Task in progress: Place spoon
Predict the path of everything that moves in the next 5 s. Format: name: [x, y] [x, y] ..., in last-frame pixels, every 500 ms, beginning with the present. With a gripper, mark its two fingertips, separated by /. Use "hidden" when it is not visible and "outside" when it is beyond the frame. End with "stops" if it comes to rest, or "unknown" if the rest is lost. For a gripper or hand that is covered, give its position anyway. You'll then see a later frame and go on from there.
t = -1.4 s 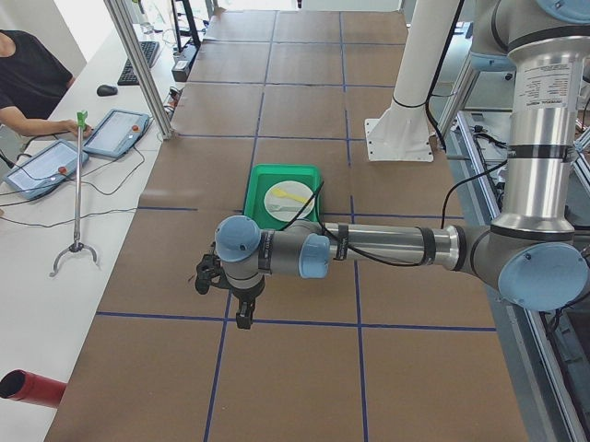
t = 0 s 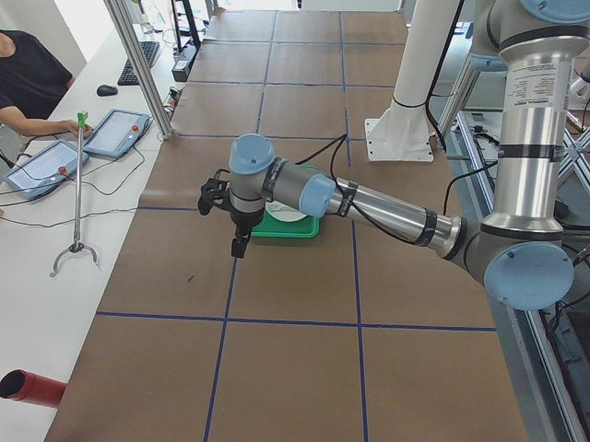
yellow plastic spoon: hidden hidden hidden [289, 196] [289, 196] [289, 196] [289, 195] [289, 192] [288, 189] [287, 184] [285, 173]
black robot gripper: [237, 258]/[240, 253] [252, 236]/[254, 232] [267, 214]/[268, 211] [280, 199]/[280, 196] [285, 201]/[285, 197] [289, 203]/[289, 198] [290, 201]/[290, 197] [290, 198]/[290, 194] [290, 194]/[290, 190] [289, 188]/[289, 185] [287, 177]/[287, 174]

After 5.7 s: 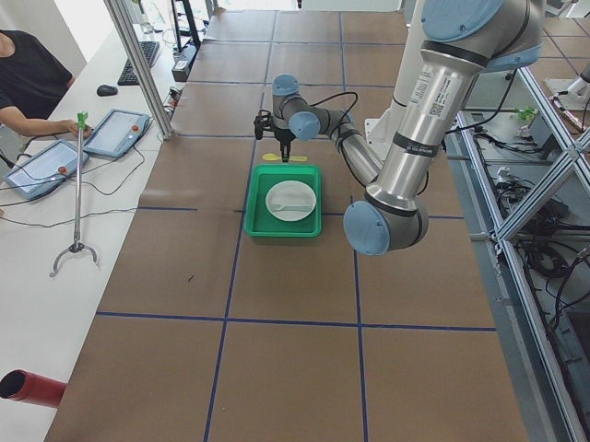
yellow plastic spoon: [283, 157] [288, 168] [289, 174] [289, 178] stops
black robot gripper: [285, 162]/[285, 158] [290, 172]/[290, 169] [291, 175]/[291, 172] [289, 174]/[289, 171] [287, 173]/[287, 170] [280, 169]/[280, 165] [254, 174]/[251, 169] [232, 192]/[229, 187] [232, 265]/[233, 260] [234, 317]/[238, 313] [241, 325]/[244, 320]

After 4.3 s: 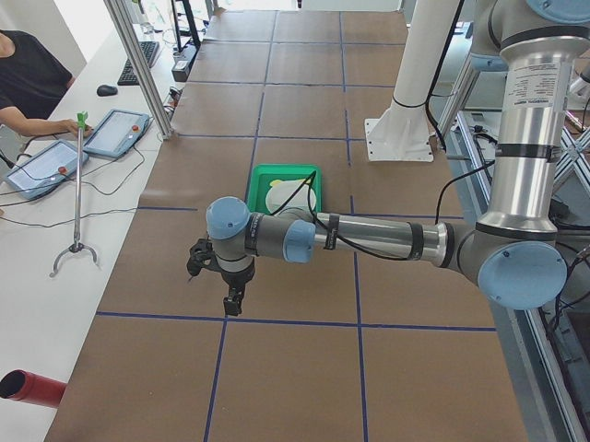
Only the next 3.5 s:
black robot gripper: [231, 315]/[236, 310] [239, 323]/[242, 318] [247, 331]/[249, 325] [254, 339]/[255, 332] stops

